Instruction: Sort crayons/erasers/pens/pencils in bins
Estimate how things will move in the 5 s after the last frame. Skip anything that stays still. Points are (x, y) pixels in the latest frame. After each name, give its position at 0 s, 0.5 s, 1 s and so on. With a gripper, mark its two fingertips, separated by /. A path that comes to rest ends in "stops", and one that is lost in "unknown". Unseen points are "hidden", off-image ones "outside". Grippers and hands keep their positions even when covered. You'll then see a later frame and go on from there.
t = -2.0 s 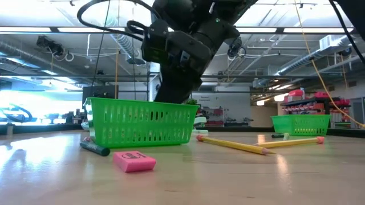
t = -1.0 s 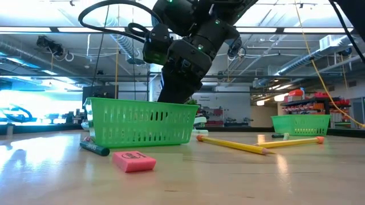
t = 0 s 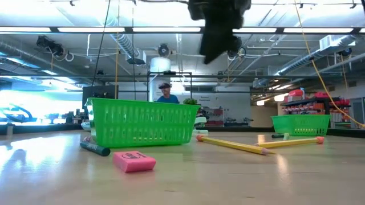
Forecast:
yellow pencil with pink eraser cap: (289, 142) (289, 142) (289, 142) (288, 142) (286, 142) (284, 142) (296, 118) (318, 77) hidden hidden hidden
robot's right gripper: (202, 56)/(206, 65) (229, 81)/(239, 88) (319, 101)/(306, 107) (330, 114)/(310, 115) (326, 134)/(306, 134) (323, 148)/(308, 147) (322, 143)/(318, 143) (353, 82)/(350, 83) outside outside outside

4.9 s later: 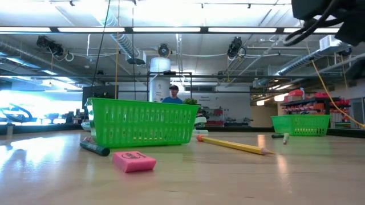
robot's right gripper: outside outside outside outside (334, 54)/(326, 59) (286, 79)/(275, 82) (296, 113)/(280, 114) (289, 129)/(275, 129) (291, 135)/(283, 135) (293, 140)/(285, 140) (289, 141)/(285, 141)

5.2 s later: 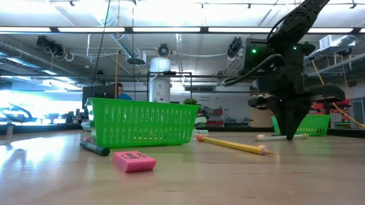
robot's left gripper: outside outside outside outside outside outside outside outside outside outside (223, 20)/(231, 13)
robot's right gripper: (289, 141)/(286, 141) (302, 103)/(300, 104) outside outside outside outside outside outside (292, 2)/(294, 12) (293, 0)/(295, 7) outside/(300, 5)

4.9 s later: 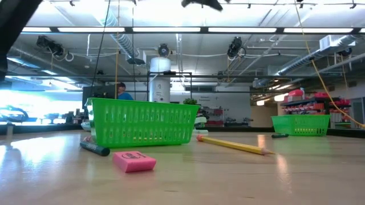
robot's left gripper: (221, 9)/(229, 1) (196, 0)/outside outside outside outside outside outside outside outside outside outside
robot's right gripper: outside/(299, 2) (296, 33)/(294, 37) (288, 85)/(284, 88) (288, 108)/(283, 110) (260, 107)/(258, 109) (261, 115)/(259, 118) (284, 124)/(278, 126) (290, 134)/(281, 135) (281, 130)/(272, 129) (290, 139)/(281, 138) (290, 142)/(286, 141)

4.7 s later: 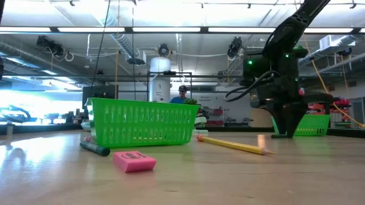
black pen: (281, 136) (270, 129) (255, 116) (226, 79) (197, 42) (190, 31) (183, 20) (180, 9) (177, 5) stops
robot's left gripper: outside outside outside outside outside outside (155, 1)/outside (157, 13)/(161, 0) (164, 6)/outside (167, 7)/outside (170, 12)/outside
robot's right gripper: (291, 140)/(285, 140) (287, 140)/(284, 140) (263, 122)/(262, 123) (224, 81)/(224, 83) (198, 43)/(198, 45) (184, 23)/(184, 26) (185, 21)/(185, 24) (178, 2)/(178, 5) stops

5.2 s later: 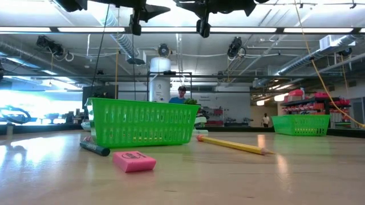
robot's left gripper: (171, 9)/outside (173, 10)/outside (174, 5)/outside (175, 1)/outside (175, 1)/outside (175, 1)/outside (175, 0)/(175, 0) (175, 2)/(175, 1) (171, 9)/outside (178, 13)/outside (189, 8)/outside
robot's right gripper: (177, 1)/(176, 4) (177, 3)/(177, 6) (177, 3)/(177, 6) (177, 3)/(177, 6) (177, 4)/(177, 7) (177, 4)/(177, 8) (177, 5)/(177, 8) (177, 7)/(177, 9) (177, 5)/(177, 7) (178, 5)/(177, 7) (179, 8)/(179, 10)

